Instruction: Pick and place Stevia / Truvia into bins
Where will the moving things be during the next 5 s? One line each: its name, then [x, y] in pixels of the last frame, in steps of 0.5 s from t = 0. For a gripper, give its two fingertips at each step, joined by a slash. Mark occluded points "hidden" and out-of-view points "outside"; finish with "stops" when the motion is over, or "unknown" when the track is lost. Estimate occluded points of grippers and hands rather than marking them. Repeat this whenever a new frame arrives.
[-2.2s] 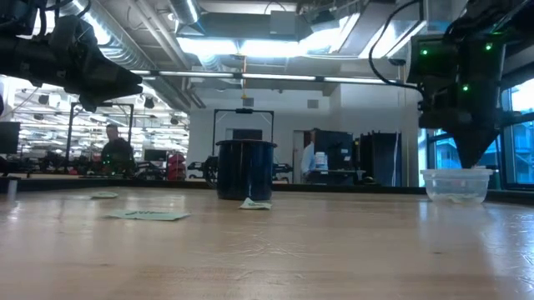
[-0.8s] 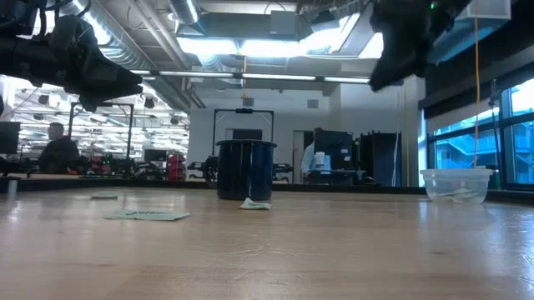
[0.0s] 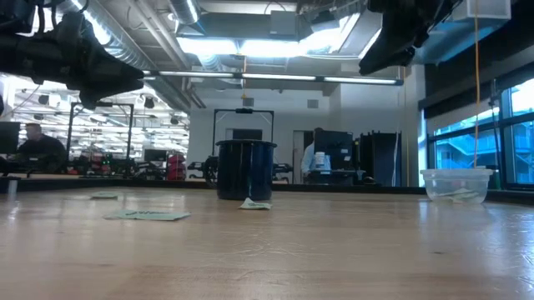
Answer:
robot's left gripper: [143, 84]/[143, 76] [142, 82]/[139, 73] [142, 81]/[139, 72] [141, 81]/[138, 71] [143, 57]/[136, 48] [113, 78]/[100, 65] [23, 151]/outside [22, 185]/outside [14, 194]/outside outside outside
robot's right gripper: [361, 68]/[361, 73] [348, 54]/[347, 59] [352, 60]/[349, 66] [366, 69]/[363, 75] [386, 71]/[382, 79] stops

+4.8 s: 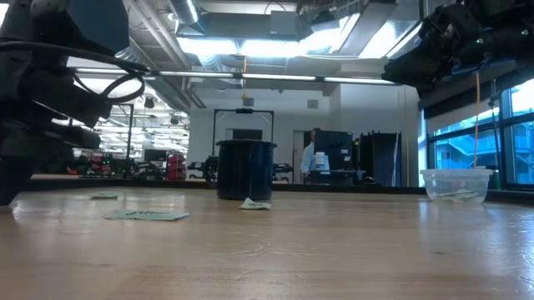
whitish sweetener packet: hidden hidden [3, 205] [4, 203] [3, 203] [3, 185] hidden hidden hidden hidden hidden

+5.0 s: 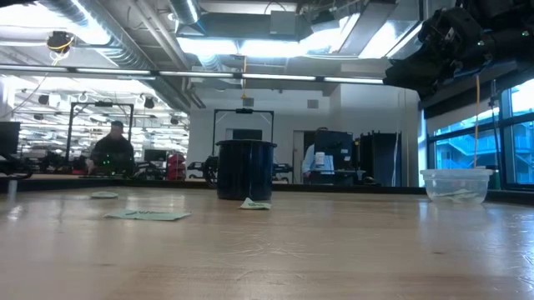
pale green sweetener packet: [104, 195] [104, 195] [104, 195] [104, 195] [104, 195] [104, 195] [105, 195] [107, 195] [109, 195] [111, 195] [113, 179]
robot's left gripper: outside outside outside outside [116, 83]/[106, 78] [108, 146]/[101, 153] [101, 179]/[92, 187] [107, 187]/[98, 196] [107, 195]/[98, 201] [106, 199]/[102, 200] [109, 187]/[109, 187]

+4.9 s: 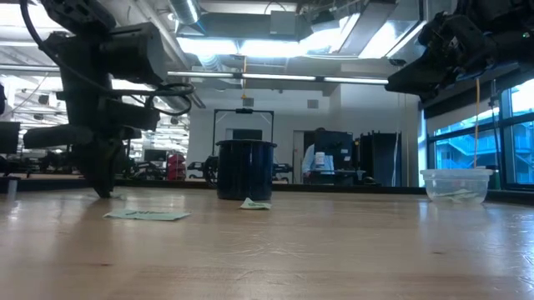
pale green sweetener packet: [112, 194] [116, 117] hidden hidden hidden hidden hidden hidden hidden hidden hidden
robot's left gripper: [108, 196]/[107, 196] [114, 101]/[114, 101] outside outside outside outside outside [74, 49]/[68, 33] [142, 140]/[136, 132] [134, 204]/[123, 204] [130, 217]/[118, 220]

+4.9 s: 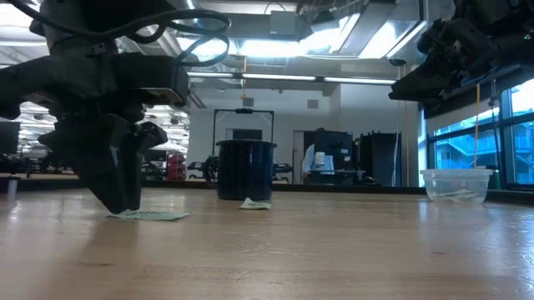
robot's left gripper: [132, 213]/[120, 215] [127, 219]/[122, 221] [120, 169]/[120, 169] outside outside outside outside outside outside outside [76, 72]/[76, 64]
robot's right gripper: [391, 88]/[388, 96] [391, 88]/[388, 96] [391, 88]/[388, 96] [391, 88]/[388, 95] [391, 88]/[388, 95] [389, 85]/[387, 92] [389, 85]/[387, 92] [390, 85]/[387, 92] [390, 85]/[387, 93] [389, 85]/[387, 92] [385, 75]/[381, 82]

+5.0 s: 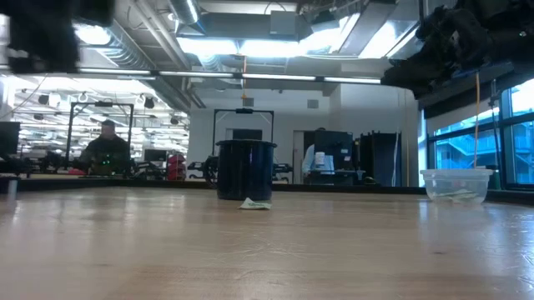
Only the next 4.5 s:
bent pale green sweetener packet: [255, 205] [255, 205] [255, 205] [255, 205] [255, 205] [253, 205] [252, 205] [248, 205] [236, 205] [236, 206]
robot's left gripper: [76, 72]/[76, 64] [131, 114]/[133, 110] [129, 140]/[130, 137] [131, 139]/[131, 137] [131, 139]/[131, 136] [130, 139]/[130, 136] [135, 135]/[136, 132] [178, 159]/[182, 155] [203, 183]/[209, 178] [217, 201]/[223, 195]
robot's right gripper: [385, 75]/[381, 82] [349, 86]/[344, 91] [267, 128]/[266, 129] [245, 174]/[245, 175] [258, 185]/[258, 185] [263, 203]/[263, 203] [262, 206]/[263, 206] [256, 205]/[256, 205] [247, 211]/[247, 211] [246, 211]/[246, 211]

